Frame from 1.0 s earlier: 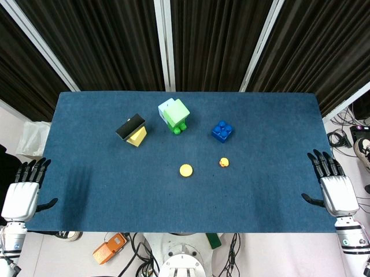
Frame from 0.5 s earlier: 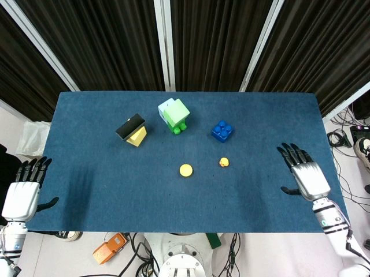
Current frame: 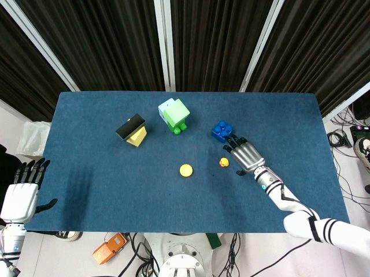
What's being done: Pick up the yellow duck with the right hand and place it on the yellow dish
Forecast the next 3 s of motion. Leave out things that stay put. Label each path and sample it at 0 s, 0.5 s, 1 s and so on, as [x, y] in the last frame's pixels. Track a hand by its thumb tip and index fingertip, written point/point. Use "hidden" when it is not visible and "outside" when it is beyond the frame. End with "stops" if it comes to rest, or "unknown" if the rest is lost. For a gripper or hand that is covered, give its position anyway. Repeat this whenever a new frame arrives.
yellow toy duck: [224, 162] [224, 162] [220, 162] [207, 164] [190, 169] [186, 170] [186, 170]
right robot hand: [237, 172]/[224, 147] [227, 167]/[220, 153] [224, 166]/[217, 155] [210, 168]/[203, 157] [194, 173]/[185, 161] [193, 173]/[179, 156] [197, 170]/[178, 149]

